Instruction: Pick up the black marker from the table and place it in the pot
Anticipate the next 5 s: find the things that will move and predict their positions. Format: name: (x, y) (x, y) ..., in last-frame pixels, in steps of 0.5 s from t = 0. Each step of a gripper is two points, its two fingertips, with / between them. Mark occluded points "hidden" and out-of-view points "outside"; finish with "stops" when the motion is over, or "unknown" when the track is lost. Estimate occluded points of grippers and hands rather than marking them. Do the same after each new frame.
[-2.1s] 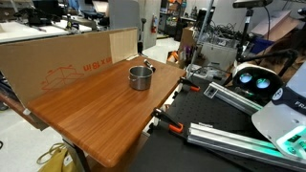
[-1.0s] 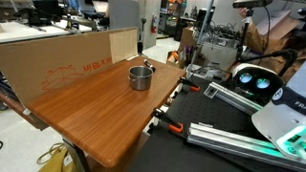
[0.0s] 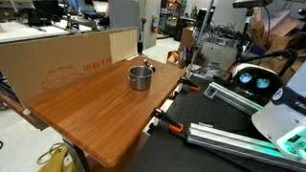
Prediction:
gripper: outside (186, 2)/outside (179, 11)/outside (169, 26)/(152, 19) (161, 42)/(144, 38) (157, 50)/(141, 48) (156, 57)/(140, 57) (154, 61)/(139, 61) (150, 64)/(138, 64) (147, 63)/(143, 64) (146, 63)/(142, 64)

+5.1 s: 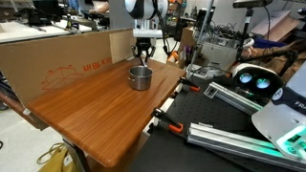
black marker: (145, 64) (145, 54) (145, 47) (141, 57) (140, 66) (140, 69) (140, 73) stops
gripper: (146, 63)/(142, 63) (146, 52)/(142, 52) (143, 45)/(139, 44) (138, 53)/(134, 53) (136, 60)/(131, 60) (135, 61)/(130, 61) (140, 61)/(132, 62) (146, 60)/(131, 61) (152, 61)/(136, 63) (161, 50)/(144, 50) (162, 52)/(145, 53)

